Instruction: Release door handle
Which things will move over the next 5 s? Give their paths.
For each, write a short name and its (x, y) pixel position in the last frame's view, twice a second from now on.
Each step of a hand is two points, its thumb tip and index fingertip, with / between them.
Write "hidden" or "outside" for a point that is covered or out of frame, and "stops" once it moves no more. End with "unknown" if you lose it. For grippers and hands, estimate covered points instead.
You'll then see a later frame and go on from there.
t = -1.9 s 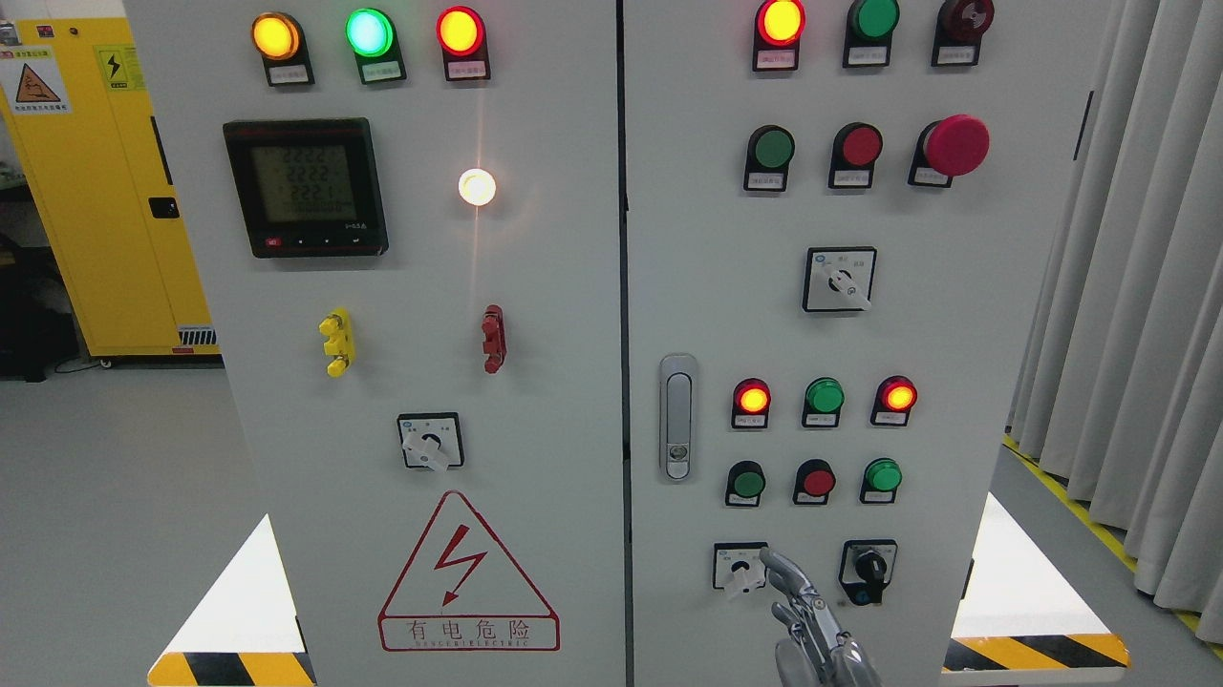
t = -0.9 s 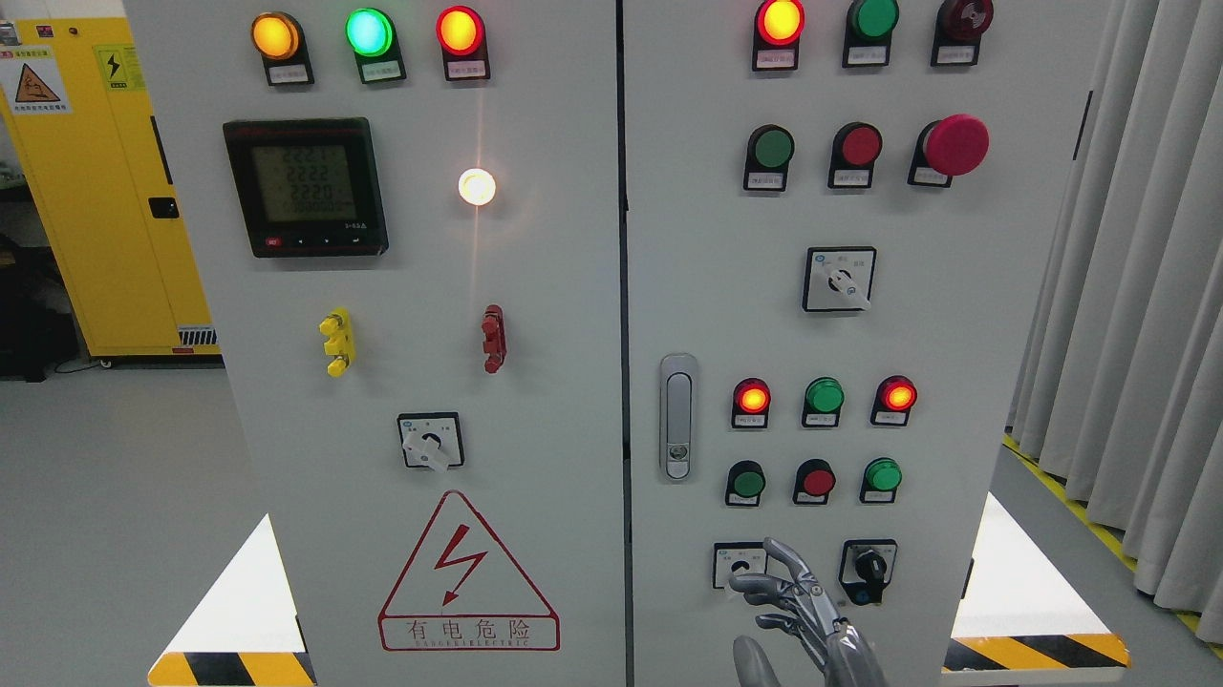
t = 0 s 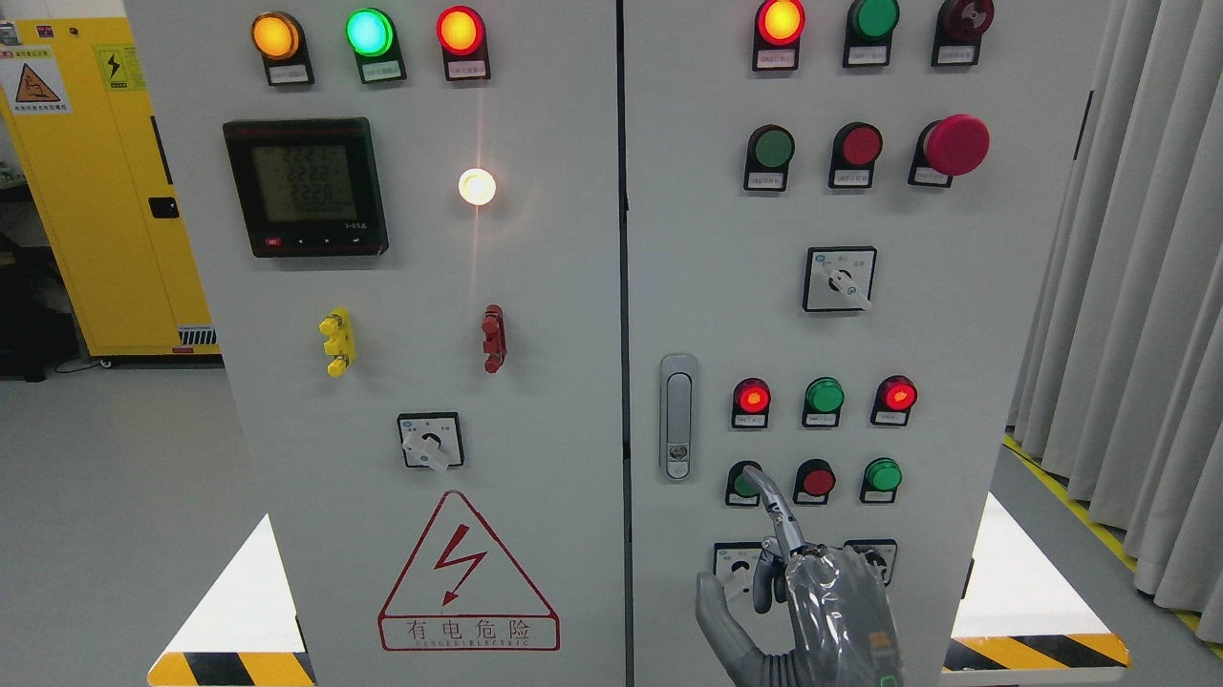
grey five-fingered robot hand: (705, 576)/(747, 468) (671, 580)/(705, 472) (652, 575)/(682, 469) (648, 562)/(677, 457) stops

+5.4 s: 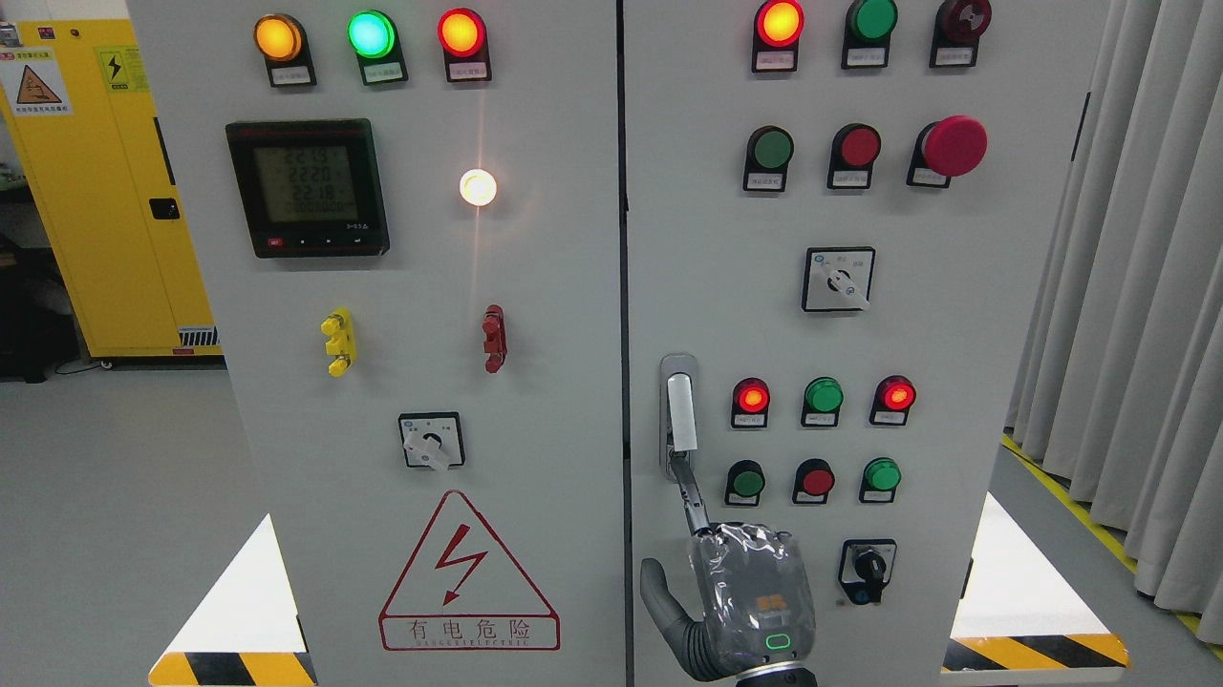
grey five-fingered robot hand: (648, 559)/(675, 454) (648, 567)/(675, 464) (650, 566)/(677, 465) (653, 557)/(680, 461) (659, 555)/(686, 466) (682, 584)/(699, 500) (680, 582)/(714, 528) (678, 580)/(729, 555) (675, 556)/(740, 561) (672, 508)/(742, 522) (660, 472)/(734, 499)

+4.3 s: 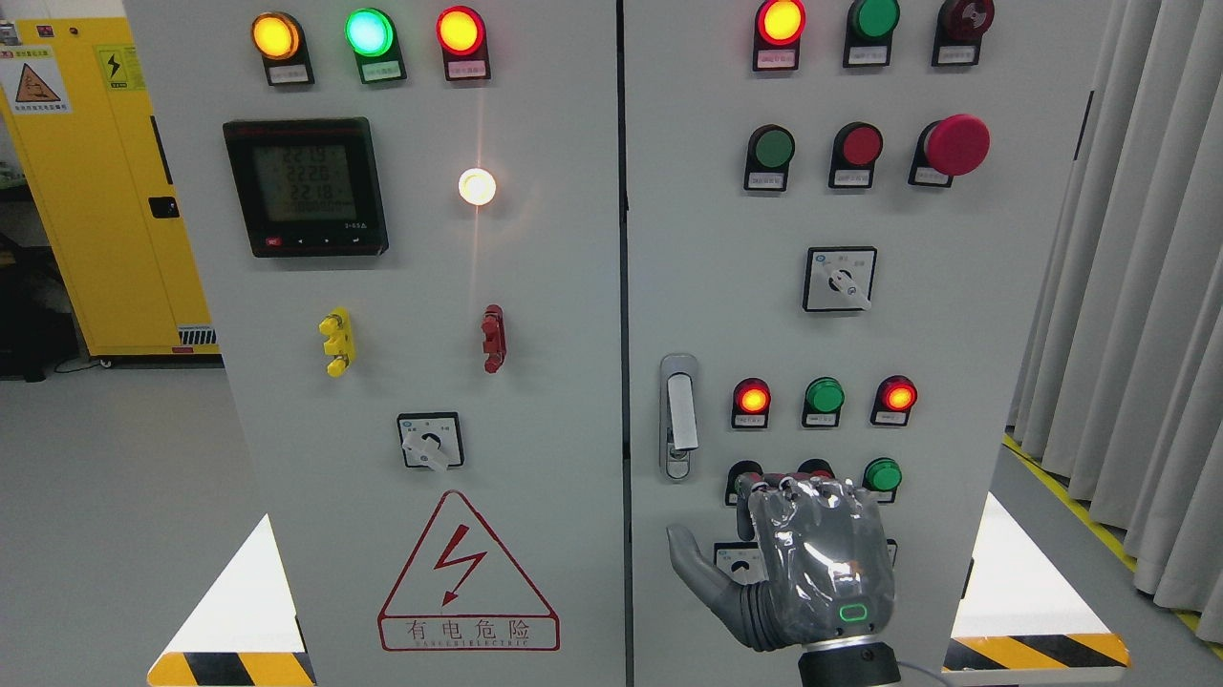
grey five-fingered robot hand: (675, 527)/(743, 536) (667, 477)/(740, 500) (648, 464)/(726, 496) (644, 447)/(721, 477) (644, 443)/(719, 473) (648, 439)/(722, 473) (654, 437)/(724, 473) (658, 435)/(727, 473) (661, 435)/(730, 473) stops

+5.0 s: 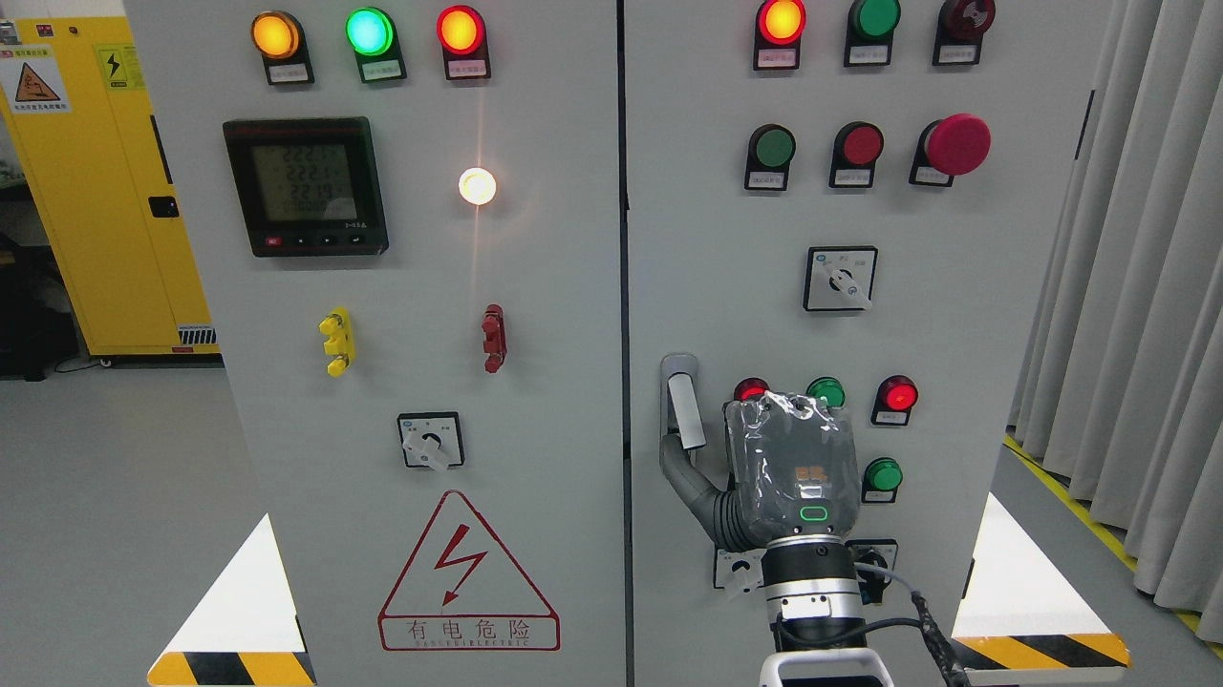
grey five-fingered robot hand: (669, 433)/(734, 473) (675, 429)/(738, 471) (688, 426)/(741, 469) (696, 424)/(746, 468) (700, 423)/(753, 465) (705, 420)/(760, 461) (715, 414)/(769, 457) (718, 414)/(774, 454) (721, 412)/(777, 451) (720, 429)/(777, 467) (713, 478)/(770, 514)

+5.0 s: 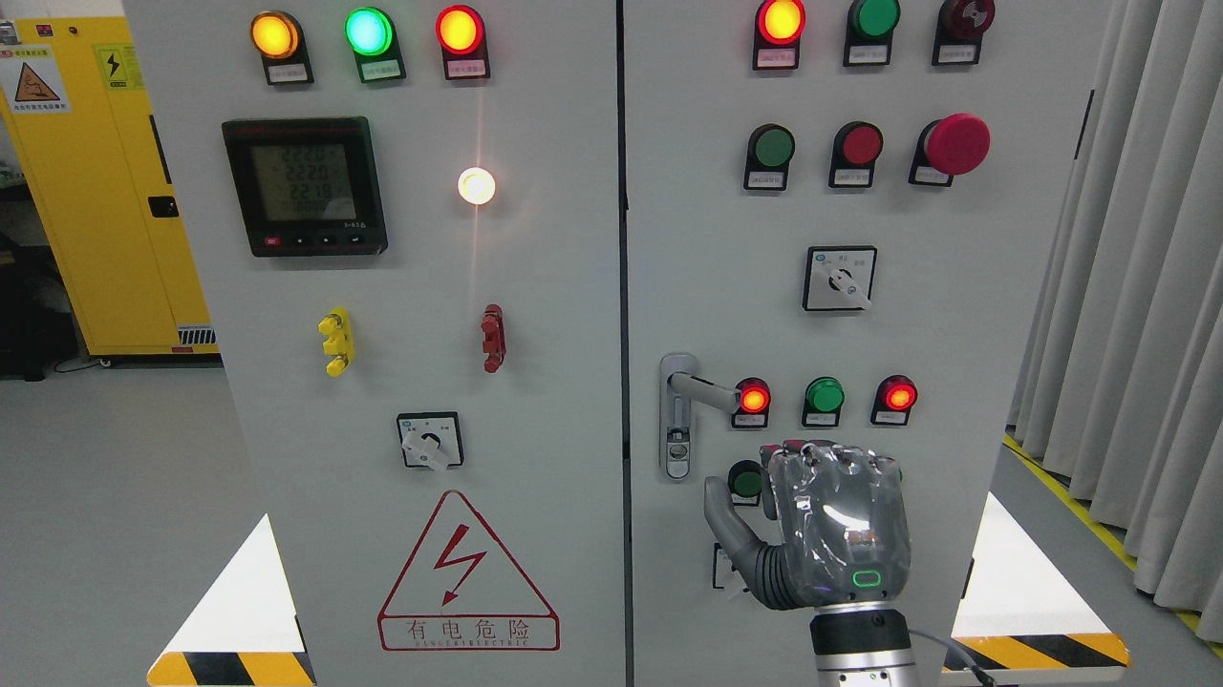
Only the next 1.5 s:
grey five-fingered robot hand: (713, 479)/(770, 515) (752, 487)/(810, 468) (792, 495)/(851, 420) (816, 500)/(875, 391)

